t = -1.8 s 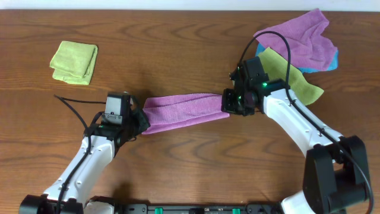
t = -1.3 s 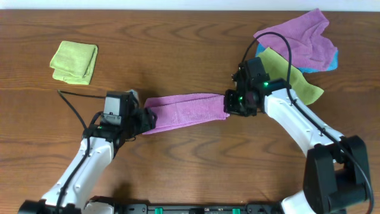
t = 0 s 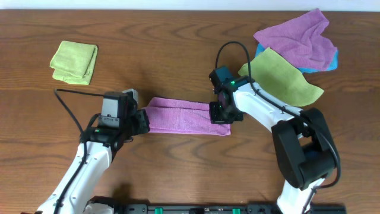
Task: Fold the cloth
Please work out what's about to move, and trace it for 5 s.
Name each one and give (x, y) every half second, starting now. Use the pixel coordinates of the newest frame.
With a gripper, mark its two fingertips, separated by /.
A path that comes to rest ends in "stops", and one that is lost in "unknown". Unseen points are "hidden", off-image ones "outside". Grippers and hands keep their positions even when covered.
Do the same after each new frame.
purple cloth: (189, 118) (189, 118) (189, 118) (189, 118) (189, 118) (192, 118) (210, 118) (207, 119) (201, 121) (196, 124) (196, 124)
robot's left gripper: (147, 117)/(148, 117) (155, 111)/(156, 111) (162, 111)/(163, 111) (159, 114)/(159, 114) (159, 114)/(159, 114) (160, 114)/(160, 114) (149, 102)/(150, 102) (125, 123)/(125, 123) (127, 125)/(127, 125) (127, 125)/(128, 125) (126, 128)/(127, 129)
robot's right gripper: (219, 122)/(219, 122) (222, 107)/(222, 107) (226, 109)/(226, 109) (229, 111)/(244, 111) (220, 124)/(237, 127) (222, 125)/(222, 125) (250, 119)/(250, 119) (219, 114)/(219, 114) (200, 119)/(200, 119) (167, 130)/(186, 125) (187, 117)/(202, 112)

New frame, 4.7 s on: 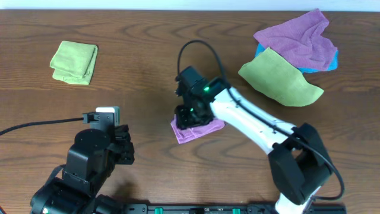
purple cloth: (196, 124) (196, 124) (196, 125) (194, 126) (191, 126) (191, 126) (191, 126) (191, 126) (187, 127) stops
robot's left gripper: (127, 127)/(127, 127) (126, 128)/(127, 128) (126, 128)/(127, 128) (127, 127)/(127, 127) (127, 127)/(127, 127) (135, 130)/(136, 130) (162, 130)/(162, 130) (167, 132)/(167, 132) (167, 132)/(168, 132) (156, 131)/(162, 130) (151, 133)/(169, 131)
robot's right gripper: (178, 126)/(190, 123) (185, 125)/(200, 117) (199, 125)/(199, 125) (189, 122)/(189, 122) (165, 134)/(178, 127) (216, 105)/(216, 105) (222, 112)/(222, 112) (216, 115)/(216, 115) (200, 124)/(200, 124) (204, 125)/(204, 125) (203, 126)/(203, 126)

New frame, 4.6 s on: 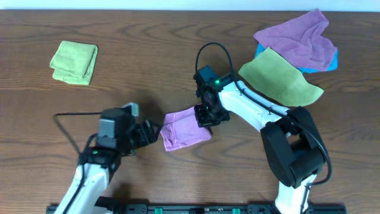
purple cloth: (186, 128) (185, 129) (181, 130) (177, 131) (162, 105) (98, 71) (54, 40) (61, 44) (70, 51) (68, 55) (70, 58)
robot's left gripper: (147, 128)/(161, 125) (152, 137)/(170, 134) (160, 137)/(175, 133) (171, 141)/(174, 140) (169, 120)/(170, 120) (89, 63)/(89, 63) (58, 42)/(58, 42) (75, 49)/(75, 49) (71, 56)/(70, 56) (73, 60)/(73, 59) (72, 75)/(66, 55)
robot's right gripper: (205, 125)/(205, 125) (203, 126)/(203, 126) (195, 127)/(195, 127) (189, 128)/(189, 128) (206, 126)/(206, 126) (210, 124)/(210, 124) (210, 124)/(210, 124) (206, 126)/(206, 126) (205, 126)/(205, 126) (204, 126)/(204, 126) (202, 128)/(202, 128)

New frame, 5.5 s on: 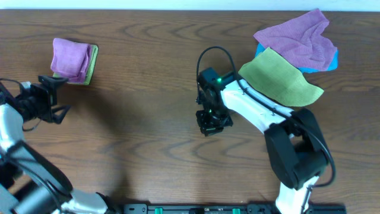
robot's left gripper: (68, 105)/(69, 81) (76, 111)/(101, 102) (109, 162)/(141, 175) (112, 163)/(142, 173) (112, 147)/(142, 166) (112, 131)/(141, 145) (107, 134)/(136, 142) stops
robot's right gripper: (207, 135)/(207, 135) (229, 122)/(229, 122) (238, 160)/(245, 157) (223, 163)/(252, 155) (223, 163)/(252, 155) (223, 163)/(252, 155) (223, 163)/(252, 155) (223, 163)/(252, 155) (223, 163)/(252, 155) (244, 134)/(278, 127) (274, 134)/(310, 133)

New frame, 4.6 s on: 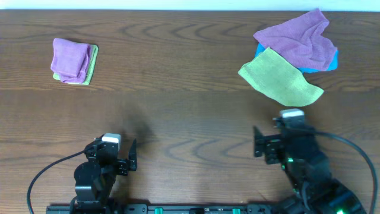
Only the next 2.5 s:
robot's right gripper: (255, 127)/(291, 122) (275, 136)/(310, 136) (269, 145)/(301, 144) stops

